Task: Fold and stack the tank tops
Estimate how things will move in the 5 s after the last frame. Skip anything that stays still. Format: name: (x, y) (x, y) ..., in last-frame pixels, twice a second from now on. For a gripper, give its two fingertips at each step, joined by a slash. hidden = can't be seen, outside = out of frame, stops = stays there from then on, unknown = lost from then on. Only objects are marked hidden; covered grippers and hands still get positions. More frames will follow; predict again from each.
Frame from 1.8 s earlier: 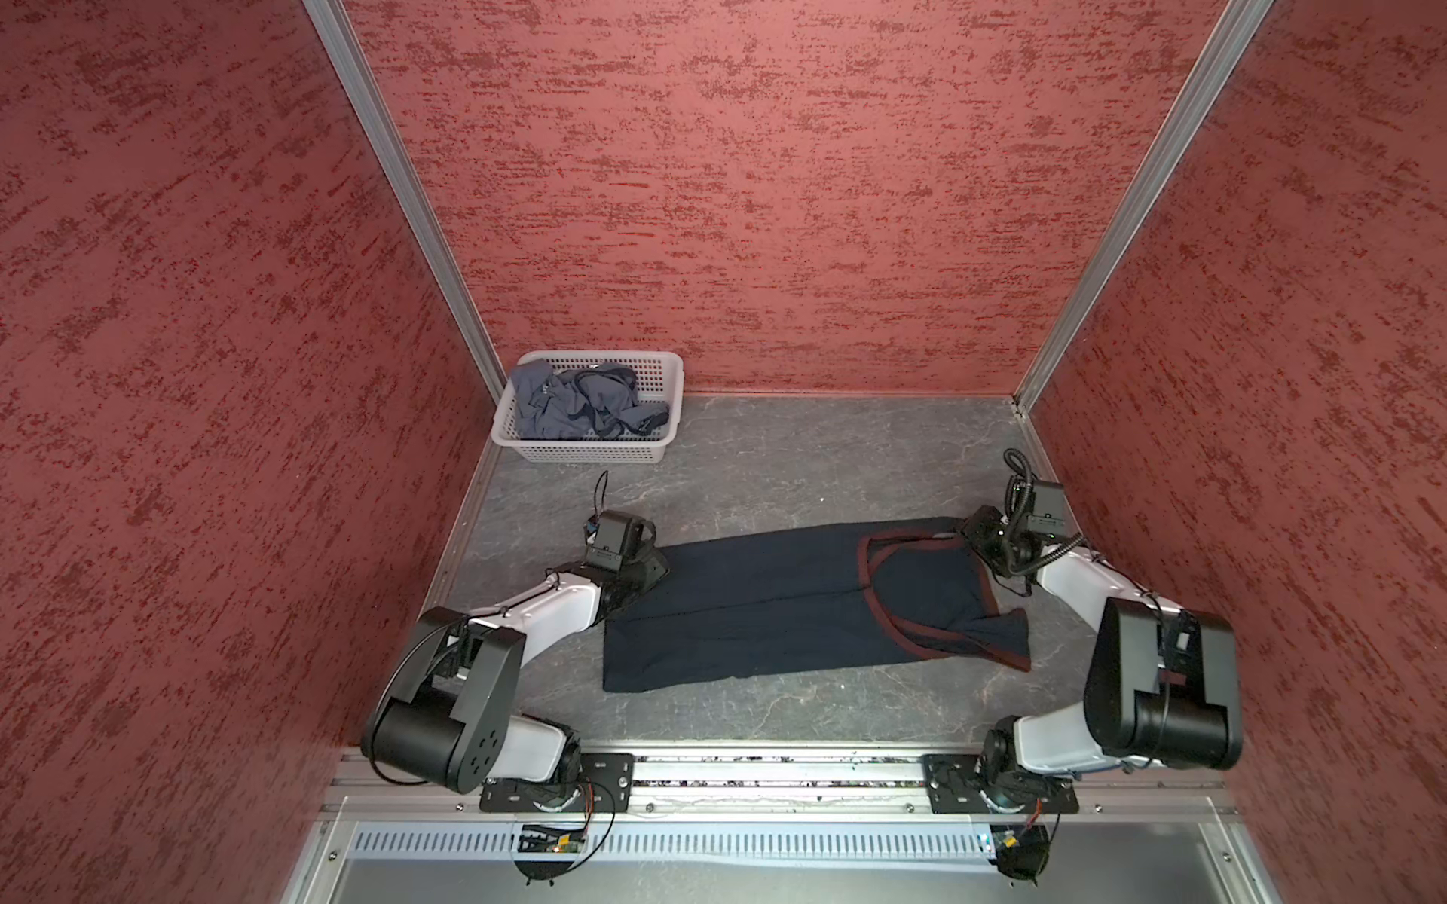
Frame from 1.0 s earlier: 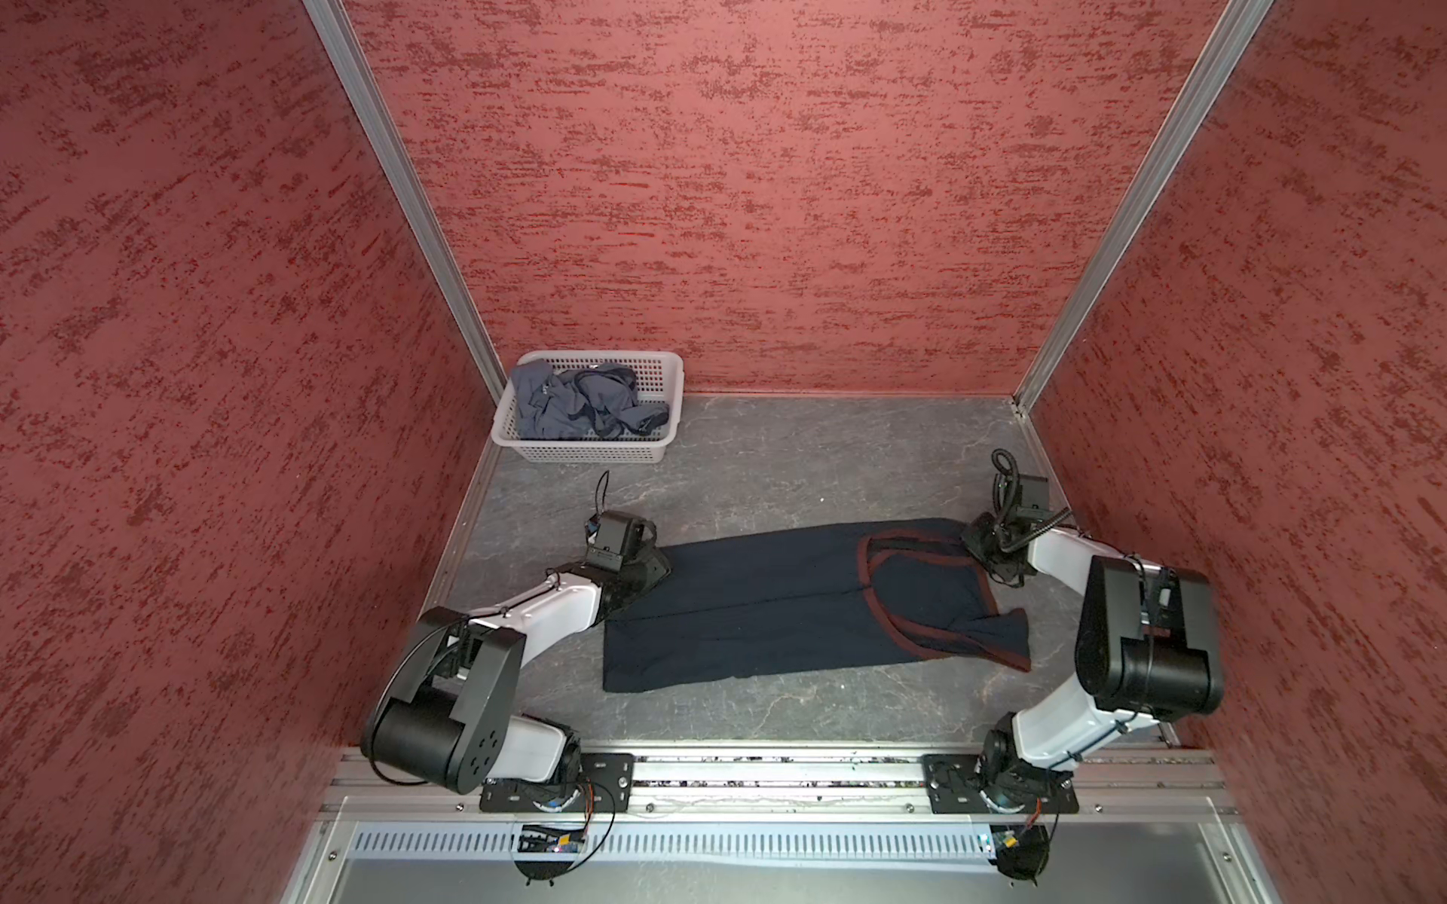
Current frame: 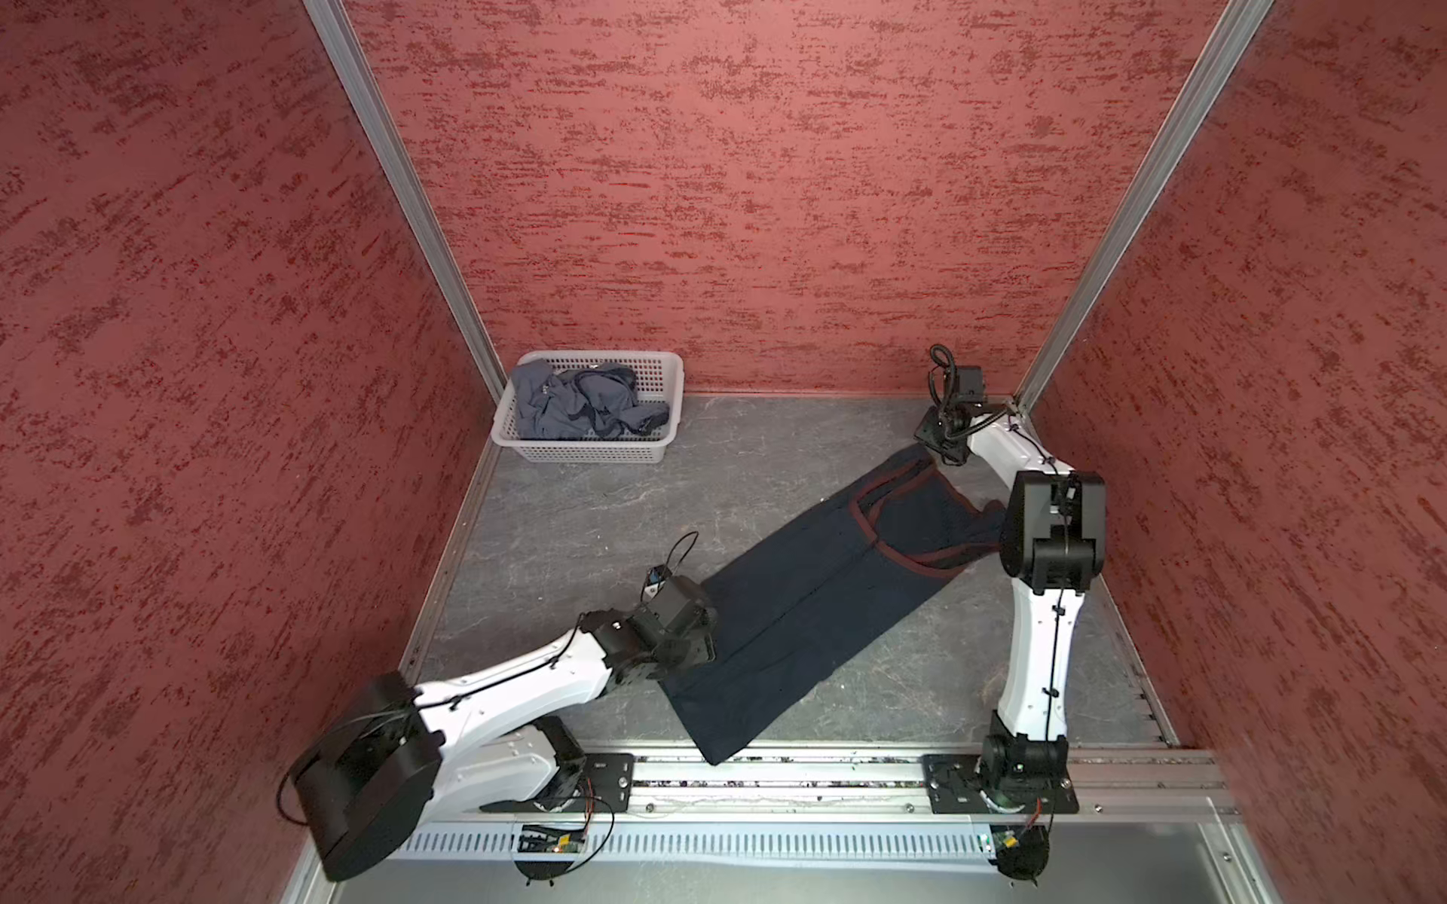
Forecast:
robot's left gripper: (679, 649)/(713, 638) (687, 596)/(720, 588) (693, 603)/(726, 597) (695, 604)/(727, 597) (696, 602)/(729, 595) (703, 604)/(736, 599) (705, 604)/(738, 599) (706, 609)/(739, 604) (733, 669)/(768, 674) (732, 630)/(768, 637) (735, 627)/(772, 634)
robot's right gripper: (926, 433)/(947, 445) (978, 505)/(1005, 524) (1002, 535)/(1020, 559) (1007, 534)/(1012, 541) (1009, 498)/(1010, 499) (981, 479)/(984, 480) (947, 467)/(954, 469) (947, 467)/(957, 470) (889, 436)/(907, 442) (869, 412)/(904, 422) (873, 441)/(909, 453)

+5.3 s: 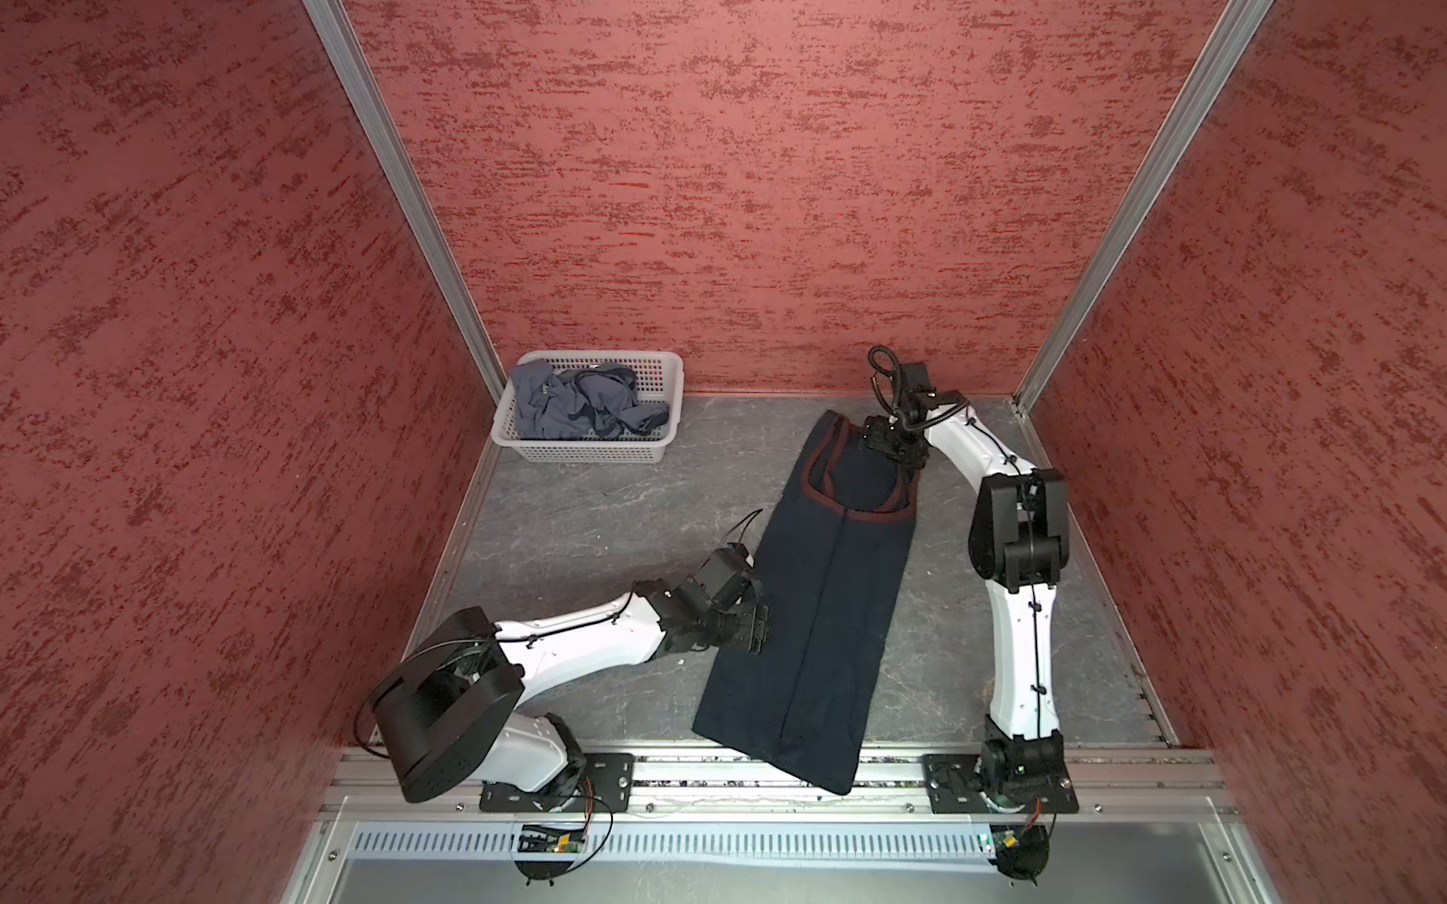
robot's left gripper: (733, 625)/(769, 631) (743, 615)/(779, 620) (744, 613)/(779, 618) (744, 613)/(780, 618) (745, 612)/(780, 617) (741, 614)/(776, 618) (740, 615)/(775, 619) (738, 619)/(773, 623) (740, 618)/(775, 621) (754, 598)/(788, 601) (771, 579)/(803, 582)
robot's right gripper: (864, 447)/(901, 459) (882, 472)/(921, 484) (937, 457)/(961, 474) (934, 449)/(949, 463) (940, 451)/(941, 452) (912, 433)/(913, 433) (876, 445)/(888, 445) (872, 437)/(889, 441) (870, 439)/(894, 445) (879, 461)/(906, 469) (878, 524)/(900, 532)

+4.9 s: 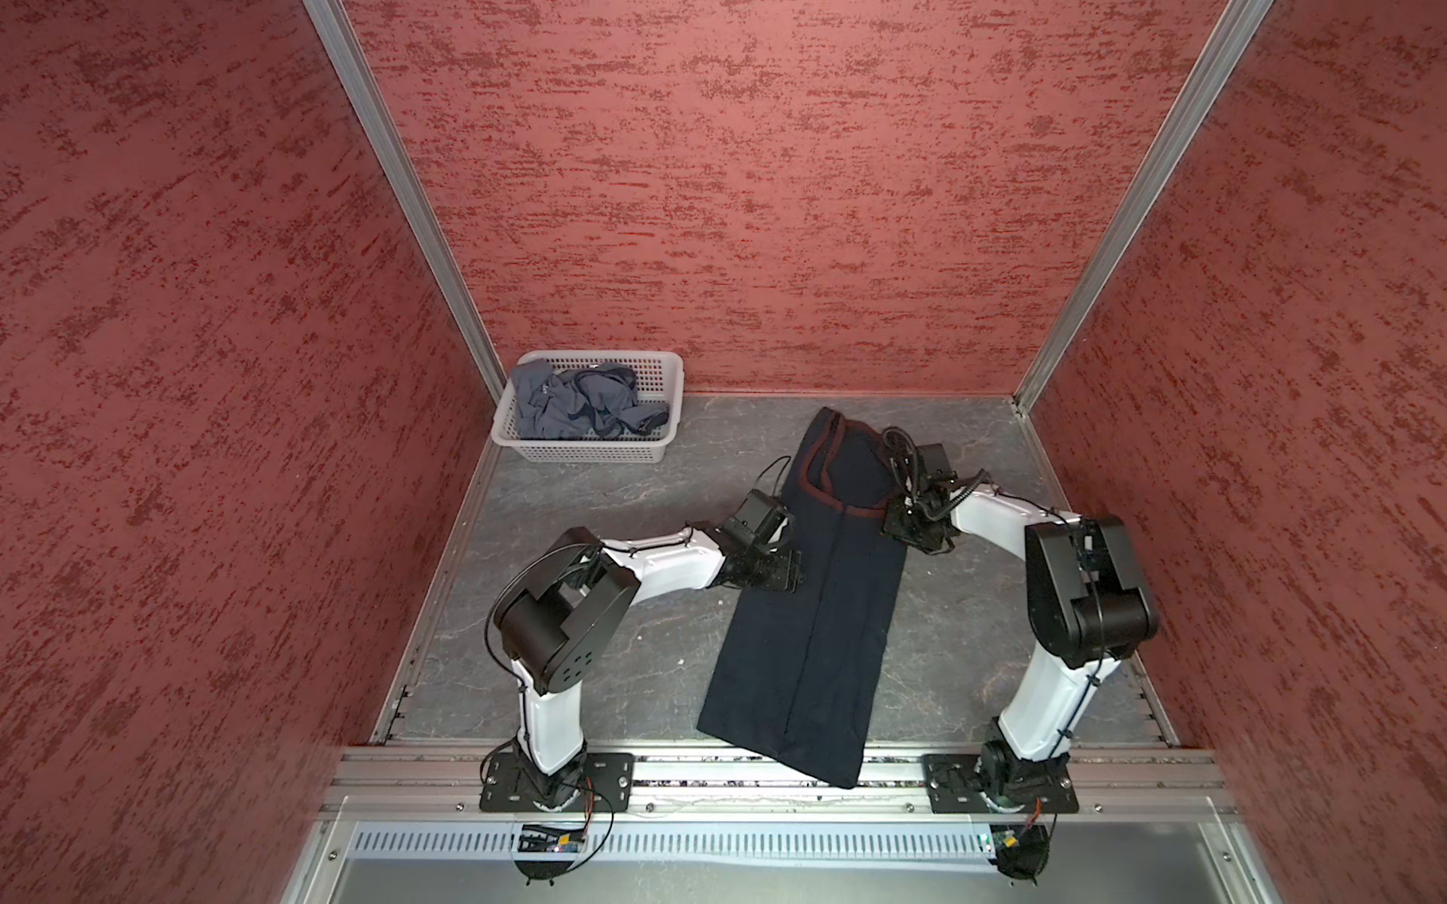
navy tank top with red trim: (825, 601) (815, 591) (812, 576) (812, 576) (812, 576) (812, 576) (811, 568) (810, 547) (812, 507) (816, 489) (816, 486)
robot's left gripper: (772, 575)/(804, 579) (760, 590)/(792, 592) (743, 582)/(779, 581) (699, 640)/(744, 639) (707, 700)/(747, 698) (725, 726)/(757, 725) (747, 720)/(755, 720) (767, 629)/(767, 629) (765, 539)/(765, 539) (768, 498)/(768, 498) (748, 492)/(773, 482)
robot's right gripper: (880, 530)/(904, 539) (848, 489)/(868, 494) (847, 491)/(876, 497) (871, 595)/(904, 603) (868, 673)/(893, 685) (866, 707)/(888, 717) (875, 711)/(879, 712) (869, 630)/(870, 630) (873, 518)/(874, 519) (869, 480)/(870, 480) (853, 460)/(876, 465)

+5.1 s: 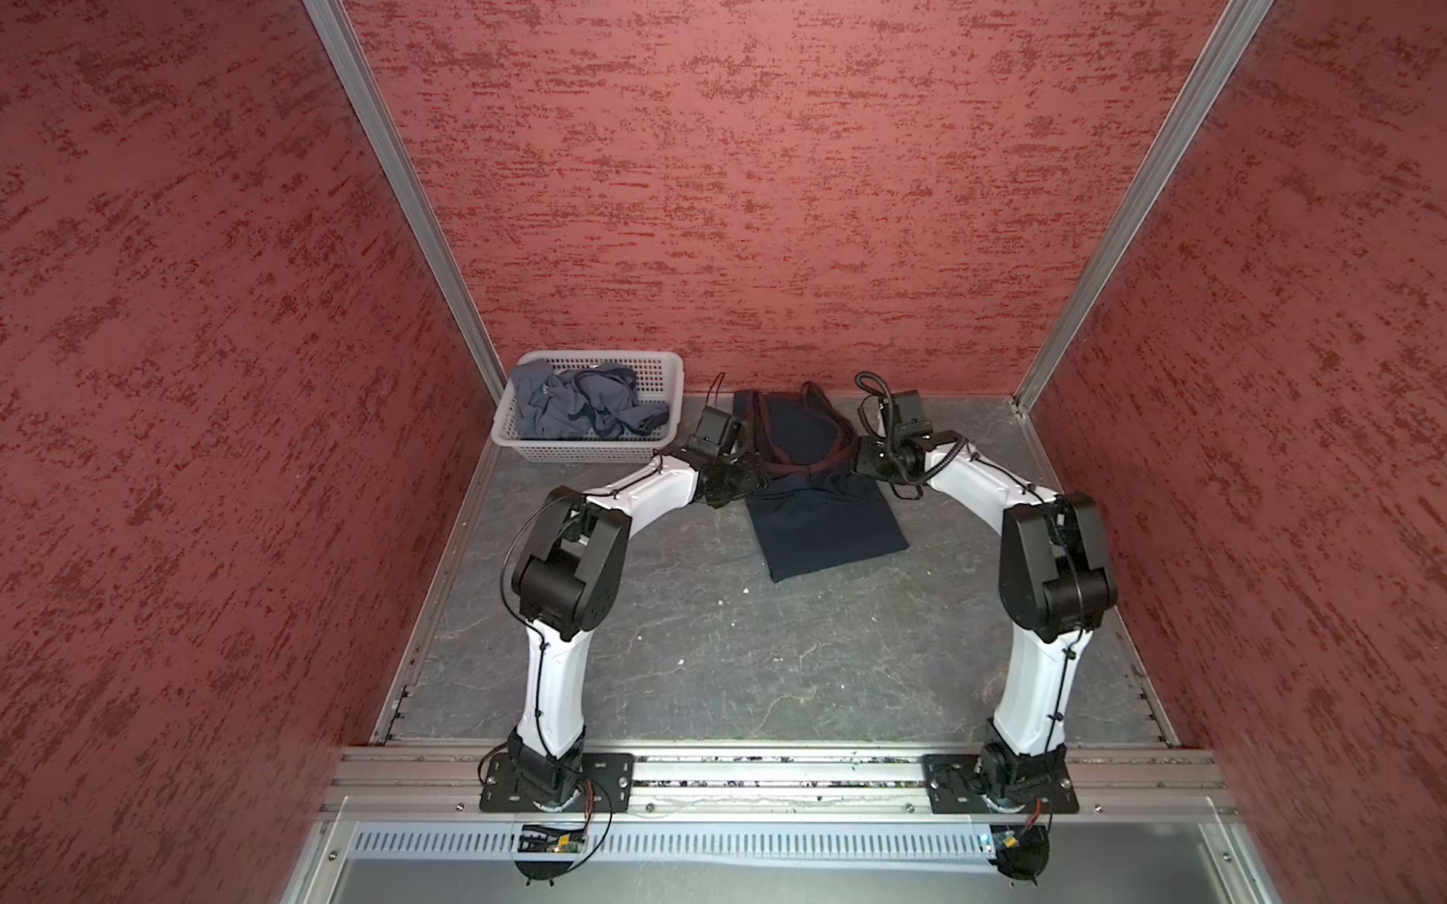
navy tank top with red trim: (816, 486) (816, 486) (814, 490) (813, 502) (816, 538) stops
robot's left gripper: (741, 491)/(770, 479) (753, 574)/(791, 565) (767, 581)/(795, 572) (757, 596)/(766, 594) (729, 617)/(757, 613) (764, 569)/(787, 566) (773, 523)/(794, 520) (742, 519)/(773, 511) (746, 536)/(771, 529) (774, 525)/(774, 525) (785, 498)/(785, 498)
robot's right gripper: (855, 459)/(882, 466) (885, 521)/(916, 531) (879, 533)/(898, 542) (872, 581)/(882, 585) (878, 592)/(904, 601) (834, 579)/(851, 583) (839, 528)/(856, 532) (862, 531)/(888, 538) (854, 530)/(875, 536) (862, 524)/(865, 525) (878, 518)/(880, 519)

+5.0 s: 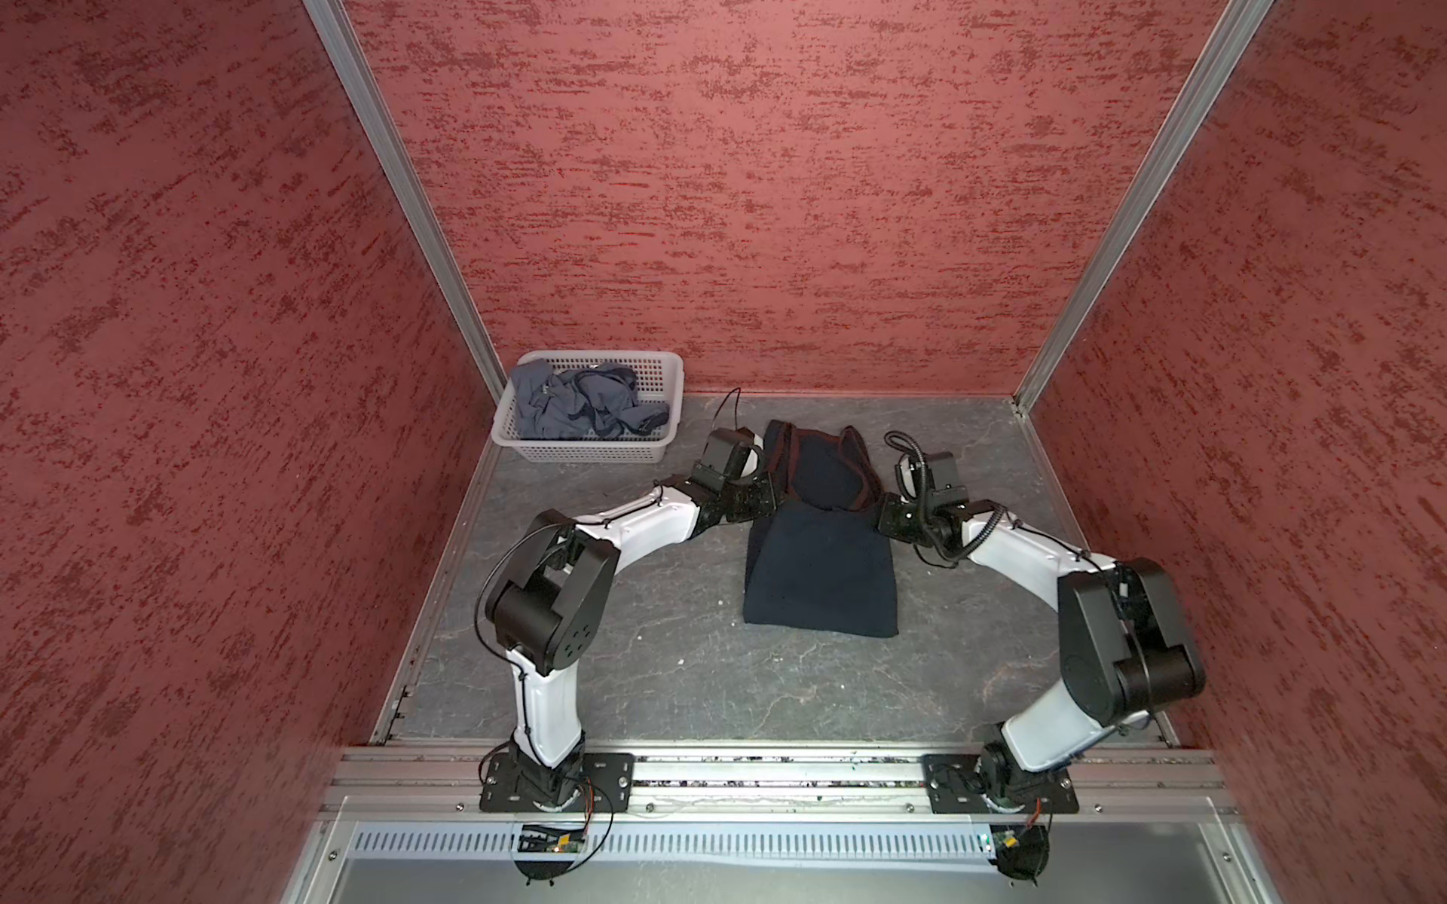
navy tank top with red trim: (821, 533) (821, 533) (821, 533) (821, 533) (821, 533) (818, 529) (818, 518) (821, 495) stops
robot's left gripper: (785, 498)/(785, 498) (753, 513)/(771, 507) (737, 580)/(777, 574) (731, 628)/(763, 620) (760, 619)/(766, 618) (769, 597)/(769, 597) (770, 501)/(770, 501) (774, 448)/(777, 446) (762, 439)/(787, 427) (767, 461)/(794, 452) (767, 460)/(800, 450)
robot's right gripper: (878, 518)/(880, 519) (871, 516)/(899, 525) (875, 576)/(908, 591) (871, 627)/(893, 639) (873, 624)/(878, 626) (886, 582)/(888, 582) (879, 498)/(881, 499) (873, 450)/(876, 451) (868, 429)/(887, 436) (849, 444)/(872, 450) (868, 450)/(895, 456)

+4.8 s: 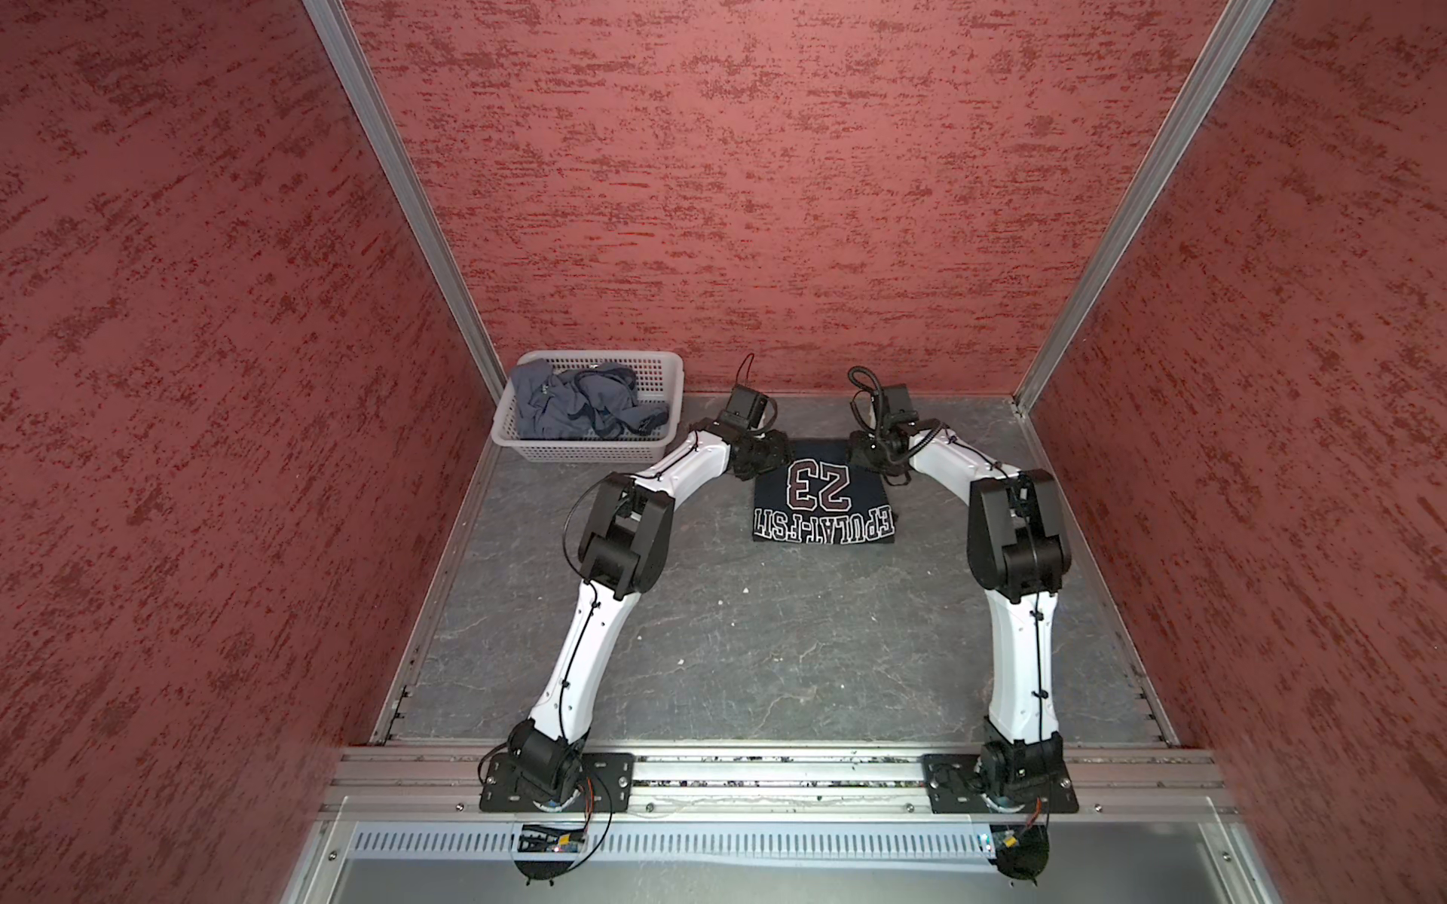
navy tank top with red trim: (823, 493) (823, 493) (842, 489) (928, 474) (965, 473) stops
gray-blue tank top: (586, 402) (586, 402) (586, 402) (586, 402) (586, 402) (586, 402) (586, 402) (603, 376) (624, 343) (766, 404) (791, 520)
robot's left gripper: (768, 467)/(795, 457) (724, 461)/(766, 446) (658, 519)/(703, 498) (638, 510)/(681, 486) (616, 494)/(659, 467) (578, 416)/(618, 389) (572, 414)/(606, 386) (598, 404)/(599, 403) (613, 294)/(615, 292) (770, 287)/(772, 287) (761, 474)/(782, 469)
robot's right gripper: (852, 455)/(878, 461) (855, 453)/(894, 459) (813, 506)/(853, 505) (918, 478)/(960, 479) (954, 481)/(999, 484) (897, 453)/(944, 461) (853, 511)/(900, 519) (854, 511)/(901, 519) (857, 511)/(904, 520) (871, 492)/(919, 500) (878, 494)/(926, 503)

